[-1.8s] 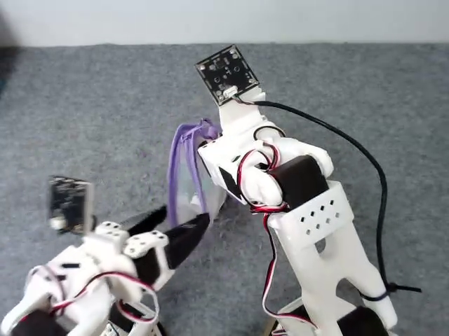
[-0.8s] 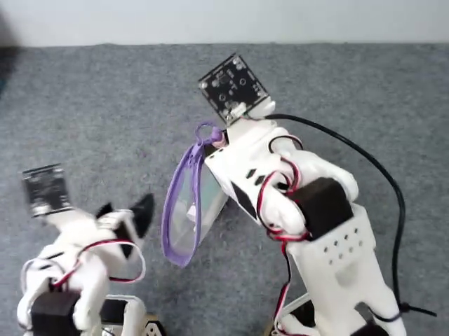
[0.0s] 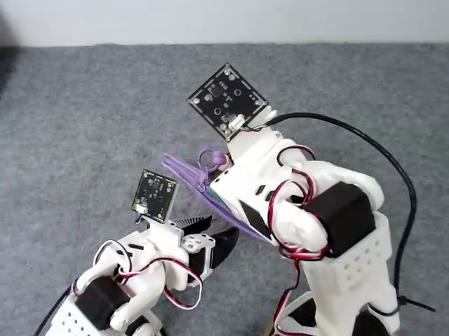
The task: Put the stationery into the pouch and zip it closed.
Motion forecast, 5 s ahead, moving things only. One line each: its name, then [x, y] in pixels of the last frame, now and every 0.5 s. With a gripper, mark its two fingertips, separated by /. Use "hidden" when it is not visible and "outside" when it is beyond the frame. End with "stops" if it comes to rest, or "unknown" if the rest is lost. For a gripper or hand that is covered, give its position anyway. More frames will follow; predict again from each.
purple mesh zipper pouch: [228, 202] [236, 201] [233, 200] [234, 199] [235, 198] [236, 197] [228, 191] [220, 185] [212, 178] [214, 180] [217, 182]
left gripper: [212, 216]/[238, 228] [208, 209]/[236, 218] [224, 213]/[250, 225] [206, 211]/[238, 224] [187, 208]/[226, 224] [169, 205]/[213, 223] [173, 197]/[214, 211] [177, 188]/[214, 199] [181, 180]/[215, 186] [165, 192]/[206, 204] [150, 203]/[197, 221]
right gripper: [214, 173]/[229, 158] [235, 171]/[249, 158] [239, 185]/[252, 171] [236, 174]/[249, 161] [232, 163]/[246, 151] [229, 152]/[243, 140] [219, 154]/[227, 137] [210, 156]/[212, 135] [201, 158]/[196, 132] [207, 165]/[203, 140] [214, 172]/[210, 147]

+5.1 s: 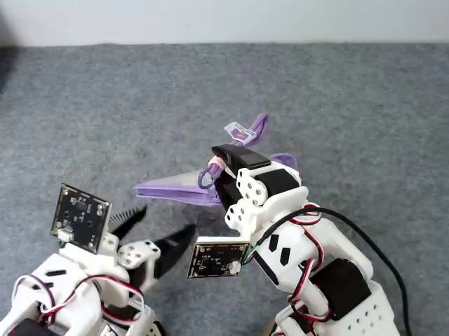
purple mesh zipper pouch: [217, 182] [218, 183] [219, 183] [216, 183] [213, 183] [209, 183] [208, 190] [210, 201] [213, 212] [230, 207] [222, 200]
left gripper: [147, 206]/[195, 225] [162, 197]/[208, 223] [178, 188]/[221, 221] [191, 183]/[226, 214] [201, 180]/[225, 204] [212, 177]/[225, 194] [215, 175]/[224, 187] [214, 173]/[222, 181] [213, 171]/[220, 176] [205, 167]/[229, 182] [198, 163]/[230, 188]
right gripper: [215, 174]/[212, 148] [216, 174]/[212, 149] [216, 174]/[212, 149] [221, 169]/[220, 146] [230, 160]/[231, 141] [238, 152]/[243, 136] [253, 142]/[261, 130] [274, 132]/[283, 121] [294, 122]/[304, 113] [278, 112]/[289, 104] [249, 111]/[258, 102]

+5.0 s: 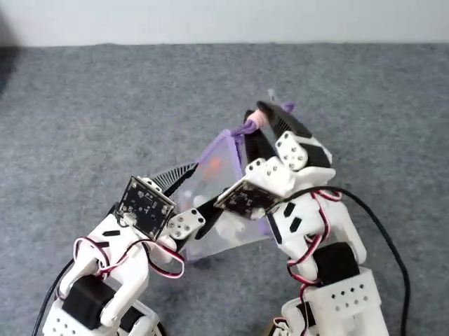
purple mesh zipper pouch: [222, 200] [229, 182] [232, 171] [228, 171] [228, 174] [227, 175] [226, 176] [224, 176] [220, 175] [221, 172] [222, 171]
left gripper: [198, 163]/[230, 188] [218, 182]/[249, 209] [227, 190]/[255, 217] [220, 179]/[241, 207] [188, 188]/[211, 210] [190, 179]/[212, 201] [191, 170]/[213, 192] [195, 167]/[213, 185] [201, 172]/[211, 182] [202, 172]/[212, 179] [193, 166]/[213, 180]
right gripper: [249, 111]/[258, 102] [230, 91]/[240, 82] [216, 94]/[225, 84] [209, 129]/[217, 118] [210, 140]/[217, 129] [208, 142]/[215, 132] [205, 144]/[213, 134] [206, 145]/[213, 134] [211, 143]/[219, 132] [228, 123]/[236, 113] [242, 116]/[252, 106]

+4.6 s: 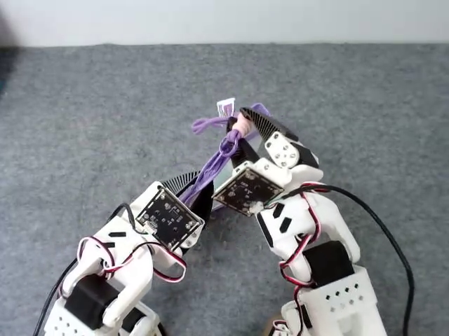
purple mesh zipper pouch: [221, 171] [222, 171] [223, 170] [224, 172] [223, 173] [228, 166] [235, 158] [233, 160] [227, 170] [220, 174] [212, 181]
left gripper: [202, 171]/[212, 178] [191, 165]/[213, 180] [180, 159]/[215, 182] [178, 157]/[222, 188] [203, 166]/[218, 178] [210, 172]/[216, 177] [210, 176]/[215, 181] [200, 182]/[206, 190] [203, 170]/[240, 199] [207, 168]/[230, 183] [198, 179]/[212, 186]
right gripper: [232, 118]/[241, 108] [245, 115]/[255, 106] [259, 112]/[269, 103] [247, 124]/[256, 115] [244, 129]/[253, 120] [268, 115]/[278, 108] [298, 99]/[309, 93] [292, 92]/[302, 86] [258, 120]/[268, 113] [252, 123]/[261, 115] [264, 108]/[271, 103]

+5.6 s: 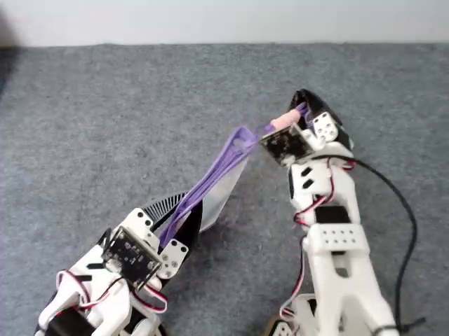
purple mesh zipper pouch: [204, 189] [198, 192] [197, 196] [179, 197] [183, 189] [191, 179] [214, 170] [246, 167] [272, 194] [278, 201] [278, 201]
left gripper: [189, 192]/[202, 199] [178, 196]/[194, 200] [180, 194]/[203, 205] [151, 184]/[206, 197] [148, 185]/[209, 197] [148, 171]/[218, 187] [160, 147]/[236, 167] [188, 139]/[249, 151] [188, 139]/[207, 143] [158, 139]/[165, 140] [146, 170]/[151, 171]
right gripper: [297, 92]/[303, 89] [339, 97]/[344, 94] [350, 111]/[356, 108] [364, 153]/[370, 151] [360, 177]/[366, 175] [356, 195]/[363, 193] [354, 199]/[361, 197] [354, 199]/[361, 197] [357, 197]/[363, 194] [334, 198]/[339, 196] [319, 207]/[325, 204]

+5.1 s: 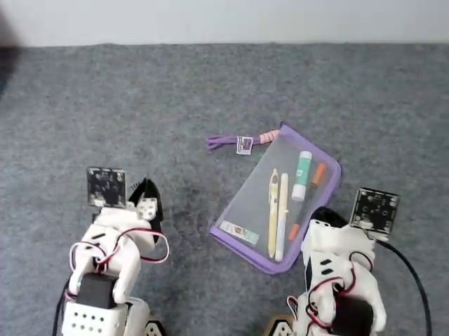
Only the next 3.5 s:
left gripper: [145, 178]/[149, 179] [145, 196]/[149, 198] [133, 208]/[137, 210] [122, 220]/[126, 222] [110, 232]/[115, 234] stops
right gripper: [317, 209]/[323, 207] [310, 231]/[316, 229] [309, 236]/[315, 234] [308, 240]/[314, 239] [307, 245]/[313, 244] stops

